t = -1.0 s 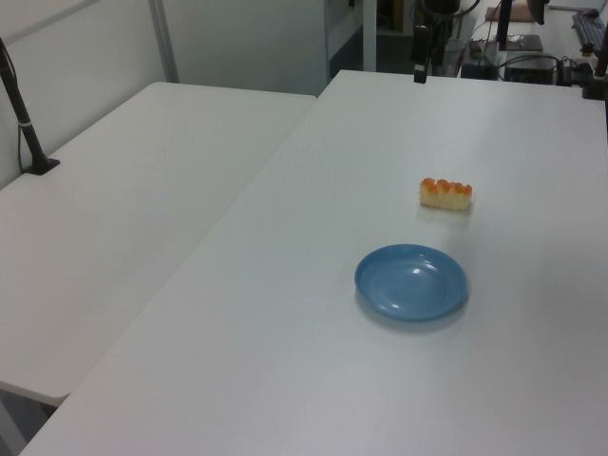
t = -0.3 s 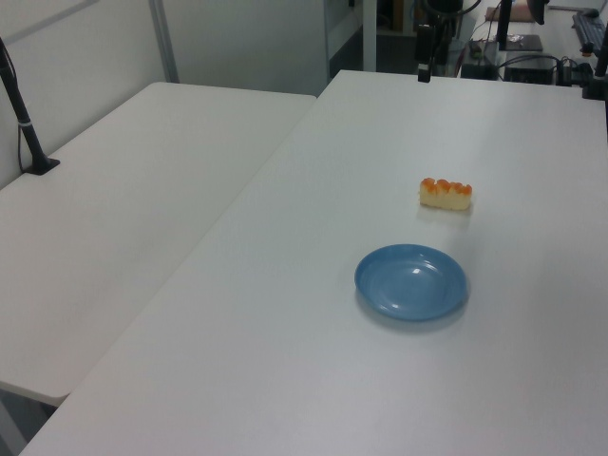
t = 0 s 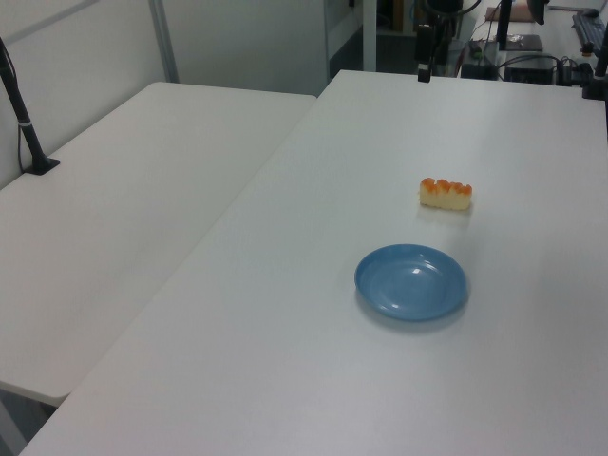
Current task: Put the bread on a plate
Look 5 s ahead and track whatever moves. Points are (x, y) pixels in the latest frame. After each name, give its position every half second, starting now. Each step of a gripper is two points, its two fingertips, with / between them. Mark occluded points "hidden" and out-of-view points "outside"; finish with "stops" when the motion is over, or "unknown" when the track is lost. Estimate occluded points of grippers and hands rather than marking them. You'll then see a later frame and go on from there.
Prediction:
bread with orange top: (446, 194) (446, 194) (446, 194) (446, 194) (446, 194) (446, 194) (446, 194) (446, 194) (446, 195) (442, 191) (428, 169)
gripper: (440, 65)/(424, 82) (440, 65)/(424, 82) (448, 87)/(434, 105) (448, 116)/(436, 135) (456, 141)/(448, 161) (457, 164)/(451, 185) (452, 176)/(447, 198) (450, 184)/(446, 205) (449, 194)/(447, 208) (447, 194)/(445, 205) (432, 167)/(429, 179)

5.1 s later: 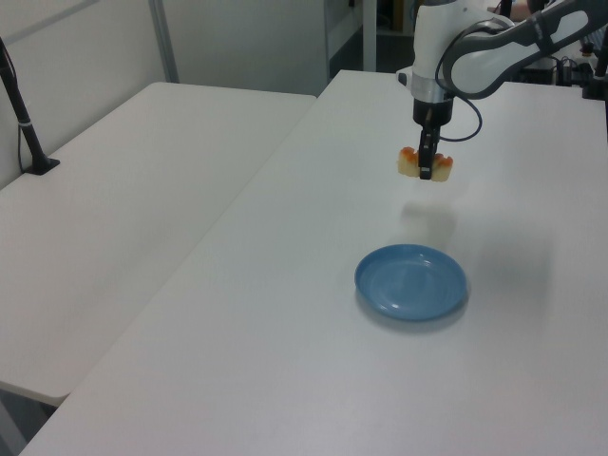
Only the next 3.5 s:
bread with orange top: (425, 164) (401, 193) (396, 231) (399, 265) (400, 274) stops
gripper: (428, 167)/(425, 178) (404, 194)/(400, 207) (399, 233)/(396, 248) (403, 265)/(400, 283) (404, 258)/(399, 290) (401, 217)/(392, 245) (416, 119)/(401, 139) (432, 88)/(419, 106)

